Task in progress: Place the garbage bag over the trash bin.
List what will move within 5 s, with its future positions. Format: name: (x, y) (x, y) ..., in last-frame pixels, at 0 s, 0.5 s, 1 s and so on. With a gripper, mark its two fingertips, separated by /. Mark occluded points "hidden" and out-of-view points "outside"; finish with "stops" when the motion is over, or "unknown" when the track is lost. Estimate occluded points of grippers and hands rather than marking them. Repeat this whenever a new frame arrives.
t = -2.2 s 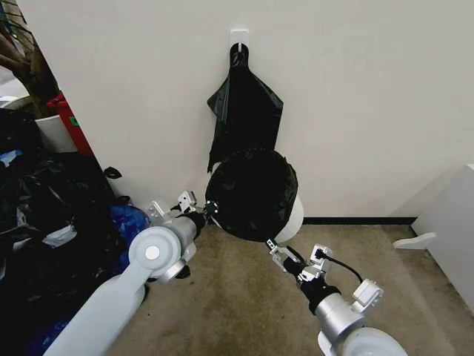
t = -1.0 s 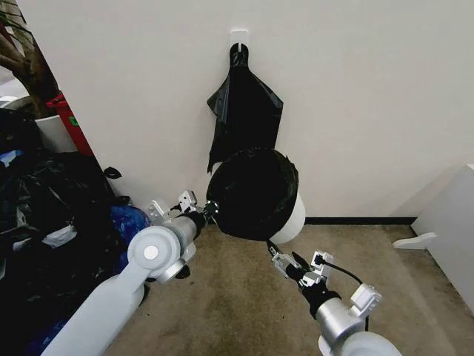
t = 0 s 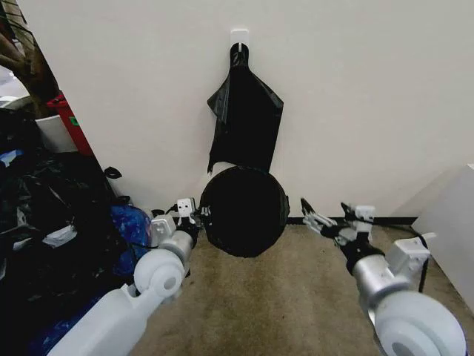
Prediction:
white trash bin: (244, 211) (250, 217) (249, 215) (248, 214) (249, 215) (254, 221) (256, 226) (258, 231) (259, 233) (260, 236) (261, 239)
black garbage bag: (244, 211) (250, 218) (249, 216) (248, 214) (249, 215) (254, 221) (256, 226) (258, 231) (259, 233) (260, 236) (261, 239)
robot's left gripper: (209, 201)/(209, 201) (213, 201)/(213, 201) (211, 198)/(211, 198) (209, 199)/(210, 199) (210, 201)/(211, 201) (218, 203)/(218, 203) (218, 204)/(219, 204) (220, 207)/(220, 207) (219, 208)/(219, 208) (219, 210)/(219, 210) (221, 216)/(221, 216)
robot's right gripper: (336, 201)/(303, 199) (312, 210)/(281, 209) (322, 215)/(291, 213) (325, 214)/(294, 211) (307, 210)/(277, 207) (266, 208)/(240, 212) (263, 225)/(253, 224) (261, 225)/(261, 225) (261, 223)/(261, 223) (267, 225)/(266, 225) (262, 225)/(261, 225)

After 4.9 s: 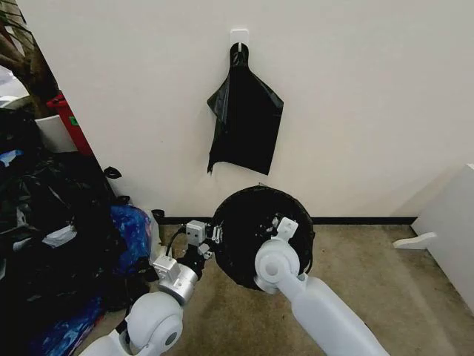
white trash bin: (262, 237) (258, 236) (256, 243) (261, 251) (269, 254) (271, 261) (267, 269) stops
black garbage bag: (262, 237) (258, 235) (256, 243) (261, 250) (269, 252) (271, 257) (268, 266) stops
robot's left gripper: (222, 213)/(222, 213) (219, 216)/(220, 216) (221, 228)/(221, 227) (225, 236)/(226, 236) (235, 240)/(236, 240) (238, 244)/(238, 244) (234, 244)/(242, 243) (225, 246)/(245, 241) (213, 245)/(236, 239) (203, 243)/(226, 237) (213, 240)/(236, 235)
robot's right gripper: (267, 225)/(267, 225) (240, 231)/(240, 231) (269, 179)/(257, 182) (348, 185)/(315, 192) (358, 199)/(323, 203) (357, 200)/(322, 202) (357, 199)/(323, 201) (358, 199)/(324, 200) (349, 198)/(316, 199) (344, 198)/(311, 199) (342, 203)/(309, 203)

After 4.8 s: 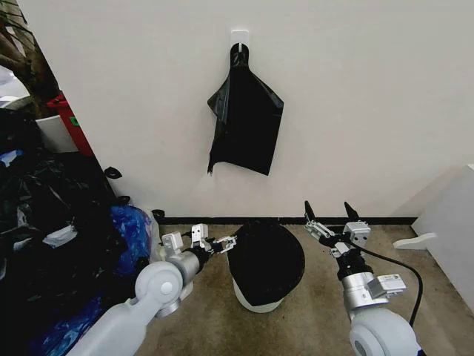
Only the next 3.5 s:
robot's left gripper: (215, 239)/(237, 234) (208, 244)/(230, 239) (203, 250)/(225, 245) (203, 246)/(225, 241) (202, 256)/(224, 252) (199, 250)/(223, 247) (162, 213)/(193, 222) (114, 239)/(151, 241)
robot's right gripper: (342, 202)/(309, 203) (342, 204)/(309, 205) (342, 205)/(309, 205) (343, 204)/(310, 204) (340, 207)/(307, 207) (343, 203)/(309, 204) (334, 221)/(303, 221) (357, 246)/(324, 244)

